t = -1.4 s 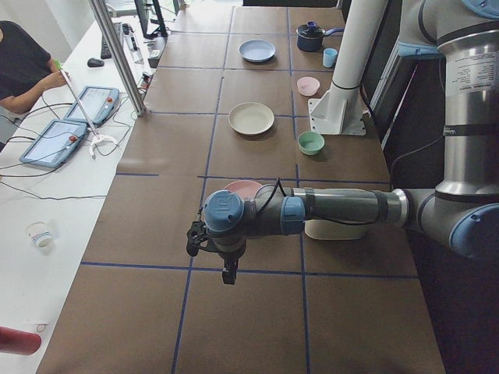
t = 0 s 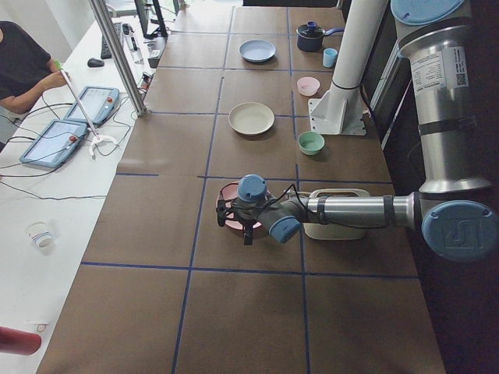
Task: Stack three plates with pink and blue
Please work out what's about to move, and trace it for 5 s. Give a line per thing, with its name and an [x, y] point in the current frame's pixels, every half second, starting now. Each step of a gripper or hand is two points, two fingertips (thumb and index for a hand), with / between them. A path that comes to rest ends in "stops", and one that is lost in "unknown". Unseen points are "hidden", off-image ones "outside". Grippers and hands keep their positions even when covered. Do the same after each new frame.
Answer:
pink plate: [245, 205] [245, 205] [245, 202] [245, 193] [242, 177] [236, 149] [230, 121] [238, 116] [247, 115] [251, 118] [251, 118]
left gripper: [248, 245]/[249, 238] [247, 242]/[247, 234] [246, 236]/[246, 227] [246, 223]/[246, 217] [246, 203]/[246, 199] [243, 171]/[243, 168] [241, 140]/[241, 137] [250, 133]/[250, 130] [261, 130]/[260, 127] [265, 132]/[264, 127] [268, 131]/[267, 127]

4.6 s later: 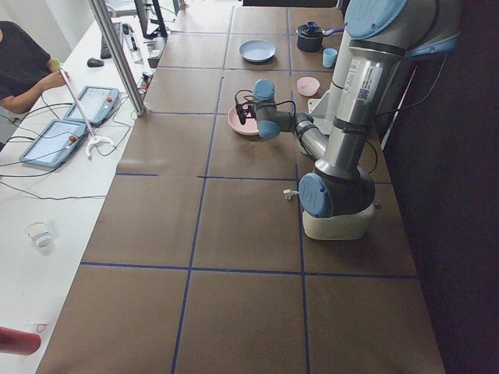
blue plate: [257, 51] [257, 51] [257, 51] [257, 51] [257, 51] [257, 51] [253, 50] [244, 49] [231, 57] [233, 73] [243, 94]
left gripper: [266, 132]/[264, 127] [269, 131]/[267, 127] [271, 130]/[269, 127] [270, 131]/[268, 127] [269, 131]/[267, 128] [268, 134]/[266, 130] [264, 144]/[262, 141] [254, 165]/[255, 161] [238, 187]/[238, 182] [228, 204]/[228, 199] [221, 219]/[222, 214]
right gripper: outside outside [245, 23]/[246, 21] [252, 36]/[253, 33] [256, 42]/[256, 39] [257, 44]/[257, 41] [254, 42]/[254, 40] [247, 39]/[247, 37] [237, 49]/[237, 47] [239, 65]/[239, 62] [247, 83]/[247, 81]

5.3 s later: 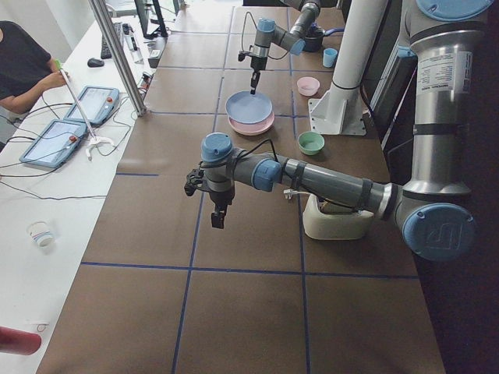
blue plate: [249, 107] [250, 114] stops
left gripper: [218, 228]/[218, 223] [218, 228]/[218, 223] [217, 232]/[218, 227] [215, 238]/[217, 233] [216, 250]/[217, 244] [217, 262]/[218, 256] [217, 273]/[219, 268] [218, 277]/[219, 272] stops
right gripper: [253, 94]/[253, 92] [253, 96]/[254, 92] [246, 81]/[247, 78] [234, 56]/[235, 53] outside outside outside outside outside outside outside
hand on the right: [62, 72]/[67, 77] [62, 72]/[67, 77] [62, 72]/[67, 77] [62, 72]/[67, 77] [62, 72]/[67, 77] [62, 72]/[67, 77] [62, 72]/[67, 77] [57, 67]/[66, 76] [50, 62]/[64, 74] stops

